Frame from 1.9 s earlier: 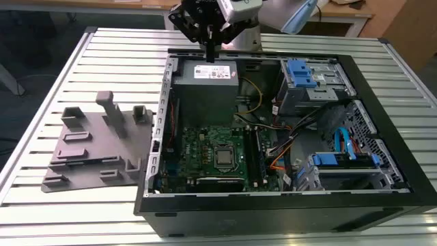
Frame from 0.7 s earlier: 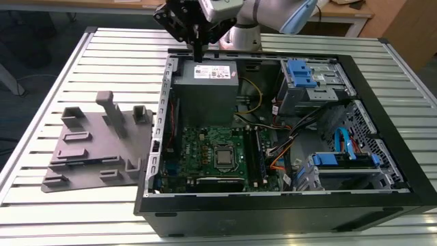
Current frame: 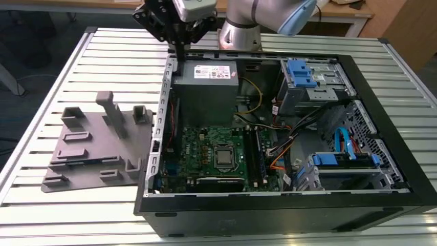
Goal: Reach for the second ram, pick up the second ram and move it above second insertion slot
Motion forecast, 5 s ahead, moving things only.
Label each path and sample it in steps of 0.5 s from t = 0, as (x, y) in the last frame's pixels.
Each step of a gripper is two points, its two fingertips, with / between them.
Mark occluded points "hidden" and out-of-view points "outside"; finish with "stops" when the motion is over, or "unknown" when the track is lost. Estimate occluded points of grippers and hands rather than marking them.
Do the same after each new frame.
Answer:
gripper: (181, 57)/(181, 57) (172, 57)/(172, 57) (164, 57)/(164, 57) (159, 57)/(159, 57) (152, 57)/(152, 57) (144, 58)/(144, 58) (136, 58)/(136, 58) (130, 58)/(130, 58) (124, 59)/(124, 59) (118, 60)/(118, 60) (112, 60)/(112, 60)

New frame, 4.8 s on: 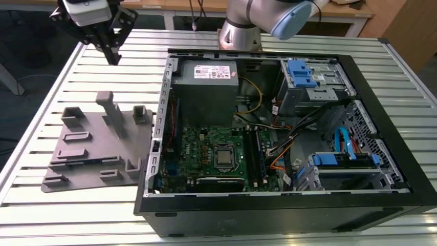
gripper: (114, 60)/(114, 60) (110, 60)/(110, 60) (106, 61)/(106, 61) (103, 62)/(103, 62) (99, 65)/(99, 65) (93, 68)/(93, 68) (89, 72)/(89, 72) (85, 76)/(85, 76) (83, 81)/(83, 81) (82, 86)/(82, 86) (81, 91)/(81, 91)

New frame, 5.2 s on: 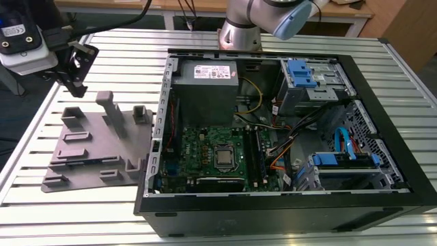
gripper: (80, 93)/(80, 93) (80, 97)/(80, 97) (79, 102)/(79, 102) (78, 106)/(78, 106) (78, 112)/(78, 112) (78, 119)/(78, 119) (75, 121)/(75, 121) (73, 122)/(73, 122) (74, 125)/(74, 125) (75, 128)/(75, 128) (77, 130)/(77, 130)

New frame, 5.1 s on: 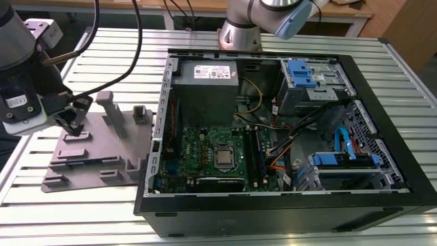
gripper: (77, 131)/(77, 131) (79, 133)/(79, 133) (80, 135)/(80, 135) (82, 138)/(82, 138) (83, 140)/(83, 140) (85, 142)/(85, 142) (85, 145)/(85, 145) (84, 149)/(84, 149) (84, 152)/(84, 152) stops

